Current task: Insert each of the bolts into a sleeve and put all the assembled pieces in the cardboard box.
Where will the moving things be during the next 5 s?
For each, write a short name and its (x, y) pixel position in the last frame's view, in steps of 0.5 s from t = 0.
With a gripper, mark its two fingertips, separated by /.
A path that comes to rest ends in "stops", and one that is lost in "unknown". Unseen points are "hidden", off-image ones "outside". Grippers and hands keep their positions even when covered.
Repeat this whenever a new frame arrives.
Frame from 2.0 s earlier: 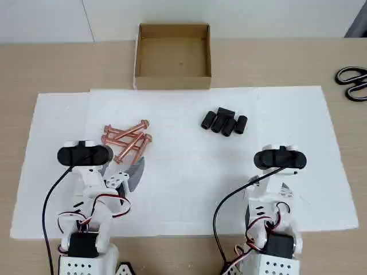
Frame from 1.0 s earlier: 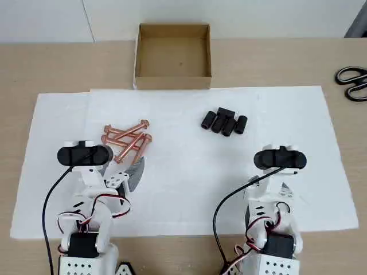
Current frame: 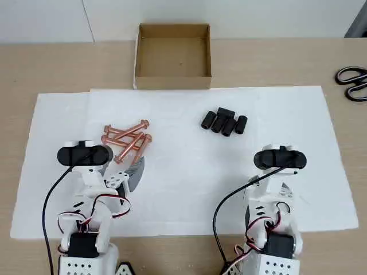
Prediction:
black sleeve: (241, 124) (241, 124) (241, 124) (241, 124) (241, 124) (241, 124) (241, 125) (248, 129) (248, 137) (244, 146) (244, 149)
left gripper: (110, 151)/(143, 156) (100, 149)/(138, 150) (77, 139)/(120, 144) (81, 143)/(124, 141) stops
right gripper: (261, 159)/(274, 157) (268, 156)/(282, 156) (295, 144)/(319, 144) (264, 126)/(288, 126) (243, 111)/(264, 115) (234, 119)/(253, 124) (232, 125)/(252, 129) (237, 129)/(257, 133) (239, 137)/(257, 139) (237, 146)/(255, 147) (236, 149)/(254, 149)

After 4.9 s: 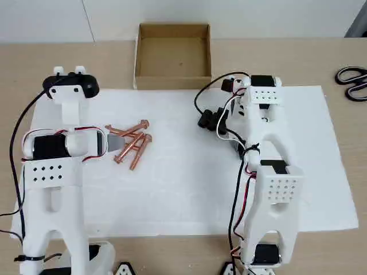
copper bolt: (131, 131) (131, 131) (131, 131) (131, 131) (131, 131) (131, 131) (131, 131) (131, 131) (131, 130) hidden (124, 107)
black sleeve: (244, 148) (244, 150) (244, 150) (244, 148) (245, 146) (249, 139) (249, 139) (249, 139) (249, 139) (249, 142) (249, 142)
left gripper: (81, 143)/(125, 141) (81, 143)/(125, 141) (81, 143)/(125, 141) (82, 145)/(126, 144) (83, 146)/(126, 146) (95, 124)/(127, 131) (107, 116)/(133, 129) (116, 119)/(139, 132) (123, 124)/(135, 132) (125, 122)/(131, 127) (121, 104)/(128, 108)
right gripper: (236, 148)/(254, 149) (236, 151)/(252, 150) (238, 148)/(249, 150) (239, 146)/(250, 147) (239, 143)/(251, 144) (243, 135)/(255, 136) (243, 135)/(255, 136) (243, 135)/(255, 136) (243, 135)/(255, 136) (243, 138)/(255, 139) (243, 138)/(255, 139)

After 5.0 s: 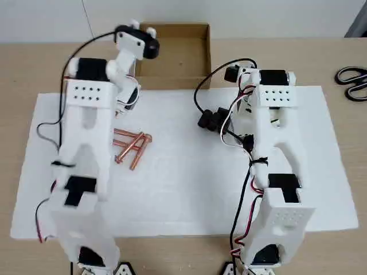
copper bolt: (124, 107) (105, 156) (101, 195) (100, 202) (101, 202) (102, 202) (104, 202) (97, 184) (98, 131) (113, 94) (131, 84)
black sleeve: (249, 142) (256, 136) (256, 135) (256, 135) (256, 135) (256, 135) (256, 135) (256, 135) hidden (257, 127) hidden
left gripper: (121, 104)/(128, 108) (102, 152)/(110, 155) (97, 190)/(106, 192) (97, 196)/(106, 198) (98, 196)/(106, 198) (99, 196)/(107, 198) (103, 196)/(110, 199) (95, 177)/(103, 180) (94, 129)/(103, 131) (109, 92)/(119, 91) (126, 82)/(137, 81)
right gripper: (243, 138)/(255, 139) (249, 132)/(262, 133) (250, 131)/(263, 132) (250, 131)/(263, 132) (250, 131)/(263, 132) (250, 131)/(263, 132) (250, 131)/(263, 132) (250, 131)/(263, 132) (261, 114)/(275, 114) (252, 124)/(268, 121) (232, 131)/(246, 127)

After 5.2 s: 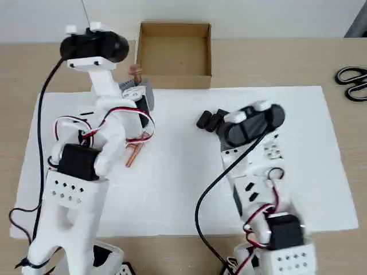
copper bolt: (138, 82) (175, 87) (183, 96) (190, 105) (198, 114) (200, 120) (200, 125) (199, 134) (201, 139) (201, 145) (201, 150)
left gripper: (133, 80)/(144, 79) (171, 81)/(182, 82) (179, 91)/(190, 92) (187, 102)/(198, 102) (195, 112)/(205, 111) (197, 116)/(208, 116) (196, 122)/(207, 122) (195, 131)/(206, 131) (197, 136)/(208, 137) (196, 136)/(210, 142) (185, 134)/(206, 143)
right gripper: (223, 133)/(236, 129) (203, 150)/(216, 146) (201, 152)/(214, 148) (200, 155)/(212, 150) (198, 157)/(211, 151) stops

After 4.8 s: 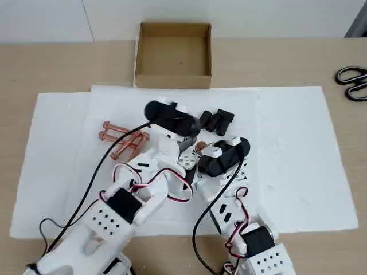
copper bolt: (201, 150) (202, 151) (221, 129) (207, 68) (195, 38) (192, 50) hidden hidden (200, 65) stops
left gripper: (194, 136)/(211, 147) (170, 129)/(198, 139) (58, 142)/(95, 137) (51, 151)/(87, 145) (51, 155)/(87, 151) (51, 156)/(87, 151) (51, 156)/(87, 152) (51, 157)/(88, 153) (55, 158)/(92, 156) (65, 160)/(102, 159) (67, 160)/(104, 160)
right gripper: (196, 156)/(209, 151) (196, 156)/(209, 151) (215, 133)/(228, 129) (201, 75)/(213, 71) (189, 45)/(201, 42) (186, 52)/(200, 49) (188, 45)/(204, 42) (198, 43)/(218, 40) (218, 56)/(240, 54) (233, 80)/(256, 79) (230, 97)/(250, 97)

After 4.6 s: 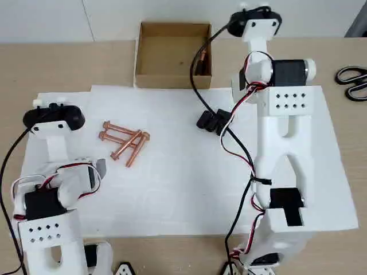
black sleeve: (222, 127) (223, 128) (224, 129) (229, 126) (240, 119) (248, 117) (247, 121) stops
left gripper: (67, 160)/(104, 160) (67, 160)/(104, 160) (67, 160)/(104, 160) (68, 158)/(106, 157) (72, 151)/(109, 151) (85, 144)/(120, 146) (95, 139)/(125, 131) (90, 140)/(116, 123) (94, 144)/(115, 125) (96, 145)/(114, 127) (98, 146)/(110, 129)
right gripper: (236, 84)/(259, 84) (228, 101)/(248, 100) (220, 117)/(237, 117) (220, 124)/(235, 124) (232, 116)/(246, 116) (241, 113)/(254, 114) (241, 117)/(253, 118) stops

